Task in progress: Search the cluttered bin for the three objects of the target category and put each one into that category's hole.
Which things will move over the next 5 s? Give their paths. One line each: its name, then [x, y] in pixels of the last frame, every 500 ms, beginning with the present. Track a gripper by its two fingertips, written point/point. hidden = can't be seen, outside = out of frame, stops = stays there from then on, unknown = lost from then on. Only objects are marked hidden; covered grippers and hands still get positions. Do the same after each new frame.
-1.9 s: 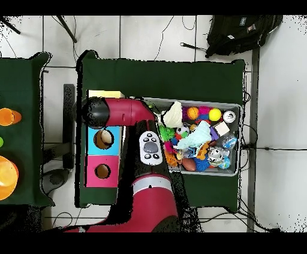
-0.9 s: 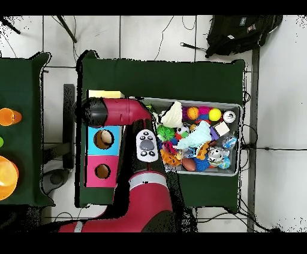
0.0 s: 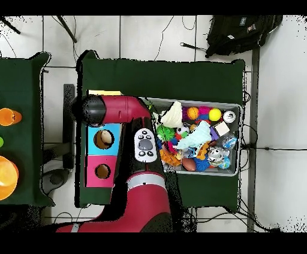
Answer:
gripper: [105, 108]/[105, 108] [105, 108]/[105, 108] [104, 108]/[104, 108] [102, 105]/[102, 105] [102, 99]/[102, 99] [105, 96]/[105, 96] [107, 96]/[107, 96] [104, 95]/[104, 95] [99, 92]/[99, 92] [99, 94]/[99, 94] [104, 101]/[104, 101]

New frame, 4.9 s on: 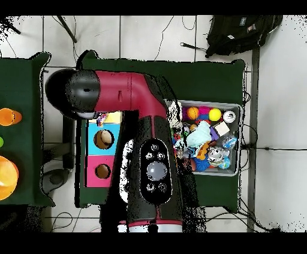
gripper: [103, 100]/[103, 100] [108, 102]/[108, 102] [109, 103]/[109, 103] [109, 104]/[109, 104] [111, 104]/[111, 104] [112, 106]/[112, 106] [114, 109]/[114, 109] [113, 107]/[113, 107] [110, 102]/[110, 102] [107, 100]/[107, 100] [110, 114]/[110, 114]

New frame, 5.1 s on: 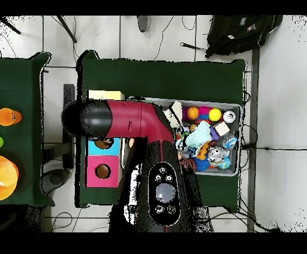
gripper: [111, 115]/[111, 115] [115, 122]/[115, 122] [116, 133]/[116, 133] [115, 142]/[115, 142] [111, 149]/[111, 149] [106, 149]/[106, 149] [101, 152]/[101, 152] [101, 151]/[101, 151] [100, 150]/[100, 150] [92, 148]/[92, 148] [87, 143]/[87, 143]

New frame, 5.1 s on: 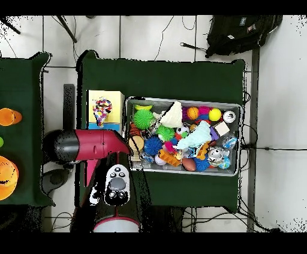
gripper: [88, 142]/[88, 142] [89, 135]/[89, 135] [93, 130]/[93, 130] [96, 127]/[96, 127] [95, 123]/[95, 123] [95, 123]/[95, 123] [96, 123]/[96, 123] [102, 116]/[102, 116] [110, 110]/[110, 110] [110, 105]/[110, 105] [103, 104]/[103, 104]

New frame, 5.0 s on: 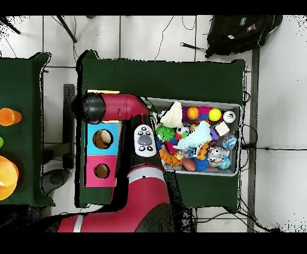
gripper: [103, 105]/[103, 105] [104, 104]/[104, 104] [106, 104]/[106, 104] [112, 104]/[112, 104] [112, 103]/[112, 103] [111, 102]/[111, 102] [110, 100]/[110, 100] [112, 92]/[112, 92] [124, 84]/[124, 84] [135, 80]/[135, 80] [141, 77]/[141, 77]

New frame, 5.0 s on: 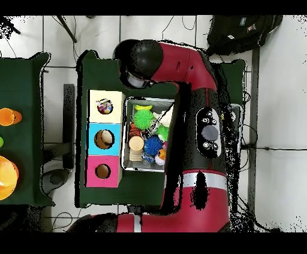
gripper: [141, 77]/[141, 77] [142, 77]/[142, 77] [139, 75]/[139, 75] [130, 73]/[130, 73] [120, 75]/[120, 75] [117, 76]/[117, 76] [116, 78]/[116, 78] [115, 80]/[115, 80] [114, 80]/[114, 80] [114, 79]/[114, 79] [112, 84]/[112, 84]

